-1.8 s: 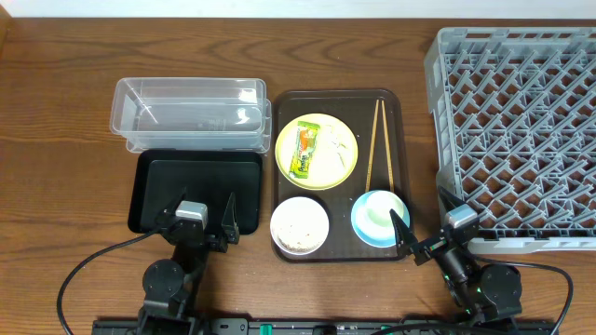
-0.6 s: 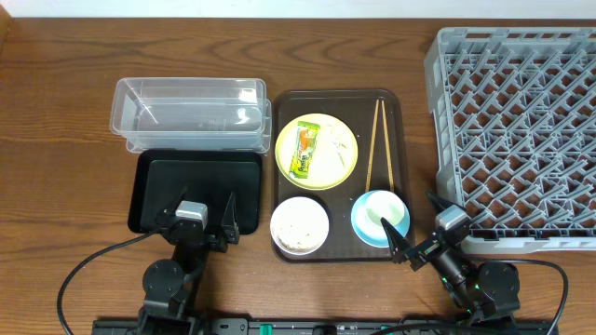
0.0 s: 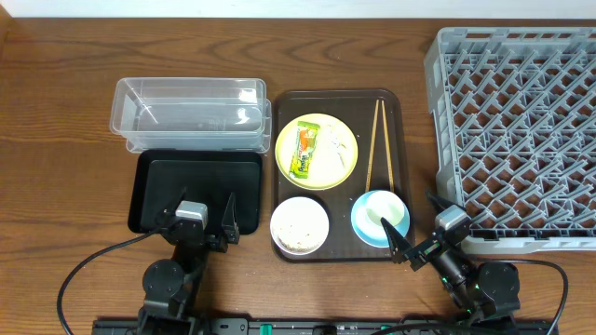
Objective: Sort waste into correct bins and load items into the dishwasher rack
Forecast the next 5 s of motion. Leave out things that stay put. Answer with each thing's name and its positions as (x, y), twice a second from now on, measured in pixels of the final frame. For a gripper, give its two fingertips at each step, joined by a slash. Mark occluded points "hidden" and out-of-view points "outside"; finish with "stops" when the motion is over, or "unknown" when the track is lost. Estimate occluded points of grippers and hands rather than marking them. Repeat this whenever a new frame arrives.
white cup: (383, 211) (383, 211) (383, 211) (383, 211) (383, 211) (383, 211) (383, 211) (383, 211) (383, 211) (383, 211) (374, 196)
robot's left gripper: (187, 190)/(231, 195) (187, 190)/(231, 195) (187, 190)/(231, 195) (188, 190)/(232, 195) (198, 175)/(243, 191) (210, 156)/(255, 155) (264, 167)/(301, 166) (336, 197)/(356, 205) (358, 210)/(377, 217) (356, 203)/(368, 205) (356, 204)/(358, 204)
robot's right gripper: (384, 219)/(424, 193) (384, 219)/(424, 193) (384, 220)/(424, 193) (384, 218)/(425, 192) (386, 218)/(426, 184) (386, 167)/(429, 143) (377, 152)/(418, 136) (393, 145)/(436, 151) (435, 136)/(478, 156) (438, 141)/(481, 161) (435, 143)/(478, 163)

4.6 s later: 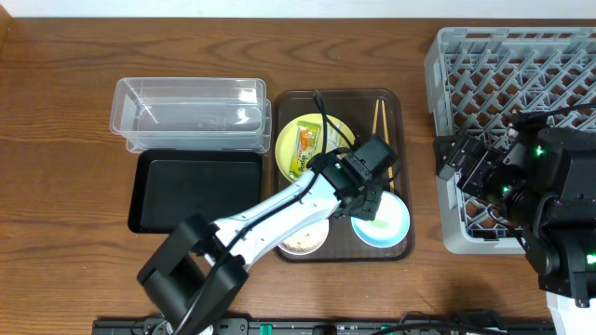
white cup: (383, 211) (372, 192) (361, 173) (354, 161) (392, 156) (468, 166) (491, 195) (489, 197) (480, 193) (475, 193) (475, 193)
robot's left gripper: (354, 203)/(366, 206) (356, 196)/(357, 197) (338, 153)/(339, 153) (343, 161)/(343, 161) (337, 161)/(346, 158) (340, 164)/(349, 160) (340, 164)/(349, 160) (337, 166)/(348, 162) (337, 167)/(348, 162) (334, 168)/(348, 163) (301, 197)/(327, 197)
robot's right gripper: (438, 141)/(480, 161) (434, 144)/(477, 163) (384, 171)/(412, 154) (344, 182)/(354, 156) (365, 177)/(379, 160) (475, 181)/(503, 196) (475, 196)/(503, 211) (476, 185)/(503, 199) (466, 185)/(505, 208) (449, 166)/(490, 189) (430, 160)/(467, 172)

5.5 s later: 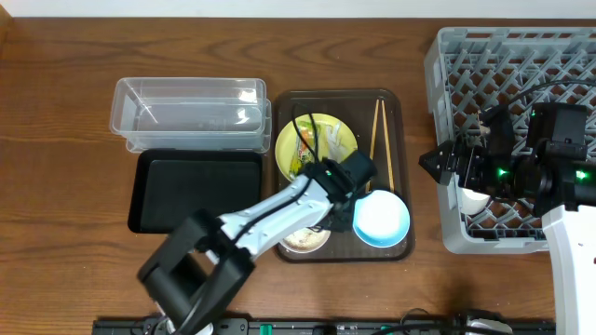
pale pink bowl: (303, 223) (280, 206) (258, 190) (243, 181) (241, 170) (237, 173) (234, 175) (235, 177) (246, 183) (271, 195) (296, 212)
rice and food scraps: (302, 230) (280, 213) (253, 198) (227, 198) (220, 205) (221, 200) stops
robot's left gripper: (325, 221)/(332, 221) (318, 222)/(319, 222) (274, 177)/(275, 176) (241, 173)/(241, 173) (240, 165)/(240, 164) (237, 166)/(237, 166) (234, 167)/(234, 167) (231, 163)/(231, 162) (234, 168)/(234, 167) (239, 166)/(239, 166) (320, 218)/(321, 218)

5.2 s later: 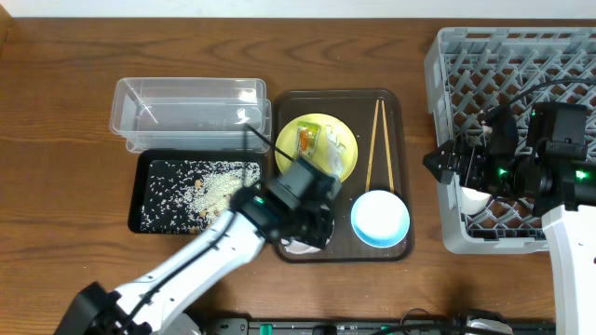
pale pink bowl: (304, 224) (321, 232) stops
green snack wrapper: (304, 150) (304, 150) hidden (304, 150) hidden hidden hidden (219, 118) (219, 118) (219, 118) hidden
robot's left gripper: (326, 231)/(330, 232) (321, 203)/(349, 207) (288, 164)/(312, 167) (299, 155)/(314, 158) (294, 156)/(309, 160) (295, 129)/(296, 130) (224, 110)/(250, 107) (299, 126)/(326, 132) (330, 164)/(342, 167) (299, 124)/(300, 124) (223, 112)/(246, 107)

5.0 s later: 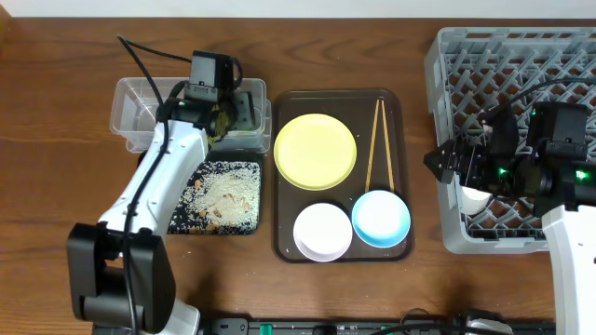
robot's left gripper: (224, 112)/(249, 108) (242, 137)/(277, 137) (220, 156)/(267, 159) (208, 148)/(258, 152) (179, 154)/(230, 159) (184, 180)/(230, 185) (191, 191)/(235, 196) stops
robot's right gripper: (427, 159)/(467, 170) (433, 157)/(475, 168) (434, 157)/(477, 168) (435, 157)/(477, 168) (435, 157)/(477, 168) (435, 157)/(477, 168) (435, 157)/(477, 168) (435, 157)/(477, 168) (434, 157)/(477, 168) (394, 178)/(424, 180) (386, 200)/(410, 201)

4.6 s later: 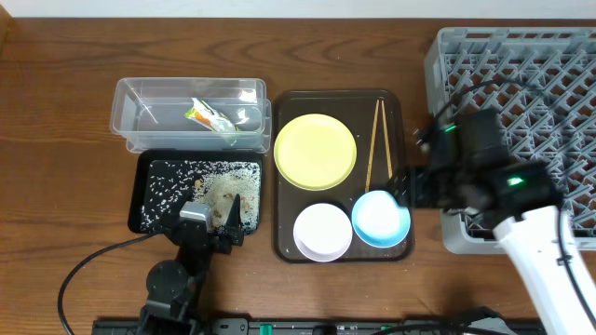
wooden chopstick: (372, 147) (372, 147) (372, 147) (374, 146) (403, 125) (458, 96) (458, 122) stops
wooden chopstick: (387, 147) (387, 147) (387, 147) (387, 147) (387, 147) (387, 147) (387, 147) (388, 146) (397, 136) (405, 126) (469, 93)
robot's right gripper: (389, 189)/(419, 189) (385, 195)/(409, 195) (372, 137)/(393, 138) (372, 142)/(380, 143) (388, 130)/(388, 130) (469, 84)/(469, 84) (440, 97)/(467, 96) (378, 132)/(398, 129) (383, 151)/(388, 151) (404, 132)/(404, 132) (478, 89)/(478, 89)

